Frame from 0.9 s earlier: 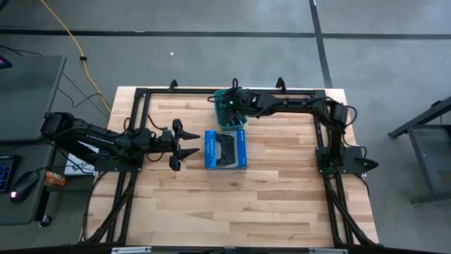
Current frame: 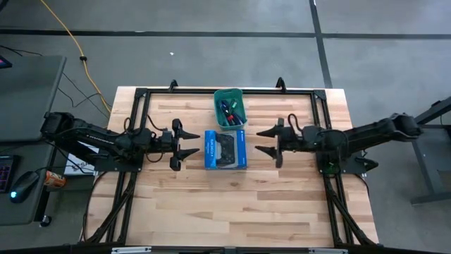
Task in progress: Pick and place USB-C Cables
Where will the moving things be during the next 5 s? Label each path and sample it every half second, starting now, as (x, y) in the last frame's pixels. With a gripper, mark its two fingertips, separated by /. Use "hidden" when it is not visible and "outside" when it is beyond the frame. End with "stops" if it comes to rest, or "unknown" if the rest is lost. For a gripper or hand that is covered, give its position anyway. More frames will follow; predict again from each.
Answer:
robot's left gripper: (200, 138)/(200, 149) (200, 138)/(200, 149) (199, 136)/(199, 146) (183, 132)/(184, 133) (179, 145)/(179, 145) (176, 143)/(176, 143) (178, 146)/(178, 146) stops
robot's right gripper: (255, 146)/(256, 135) (257, 149)/(257, 137) (257, 149)/(257, 137) (257, 149)/(257, 137) (256, 150)/(257, 138) (256, 150)/(257, 138) (256, 151)/(257, 139) (258, 148)/(258, 139) (268, 138)/(268, 137) (285, 136)/(285, 136) (284, 146)/(284, 146)

